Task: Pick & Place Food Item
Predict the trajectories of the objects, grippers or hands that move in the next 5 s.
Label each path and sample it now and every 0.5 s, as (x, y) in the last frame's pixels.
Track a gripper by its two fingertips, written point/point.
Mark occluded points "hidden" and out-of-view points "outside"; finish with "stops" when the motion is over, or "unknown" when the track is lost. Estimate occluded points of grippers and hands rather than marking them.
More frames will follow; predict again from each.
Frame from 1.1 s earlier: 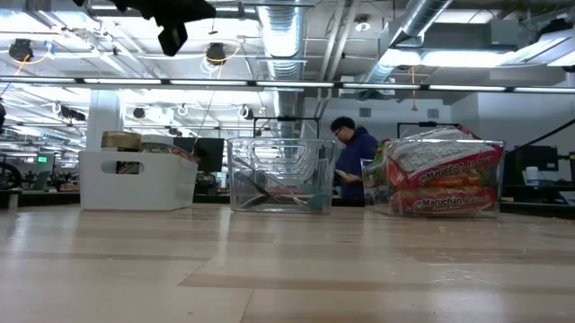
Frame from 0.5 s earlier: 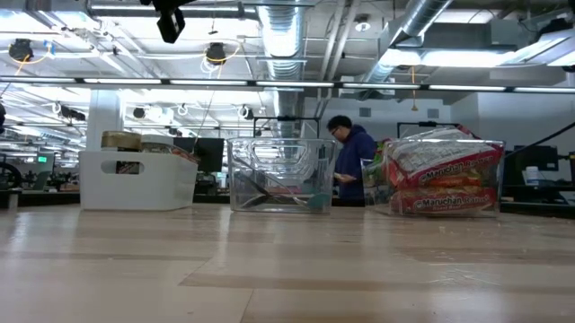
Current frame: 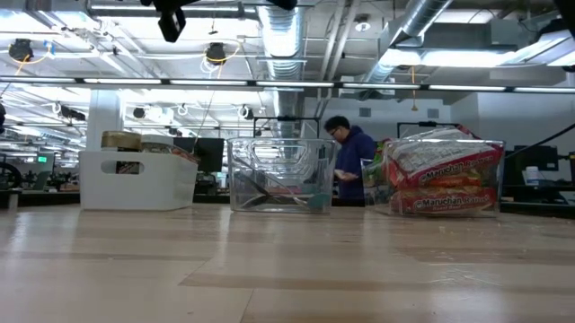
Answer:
robot's left gripper: outside (219, 3)/(219, 2) outside outside outside outside outside outside (138, 20)/(138, 19) (159, 70)/(159, 70) (160, 85)/(160, 85)
robot's right gripper: outside outside outside outside outside outside outside (431, 4)/(431, 4) (446, 13)/(446, 13) (456, 32)/(456, 32) (455, 37)/(455, 37)

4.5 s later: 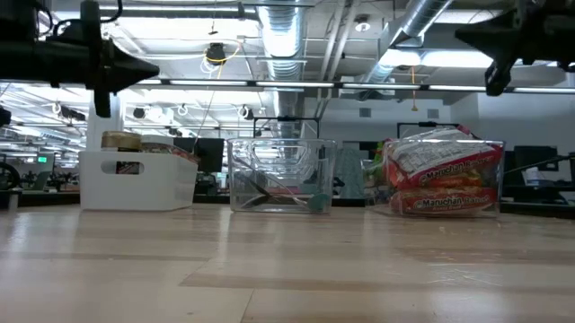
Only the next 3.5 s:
robot's left gripper: (159, 70)/(159, 70) (160, 85)/(160, 85) (162, 97)/(162, 97) stops
robot's right gripper: (456, 32)/(456, 32) (455, 37)/(455, 37) (449, 52)/(449, 52) (445, 80)/(445, 80) stops

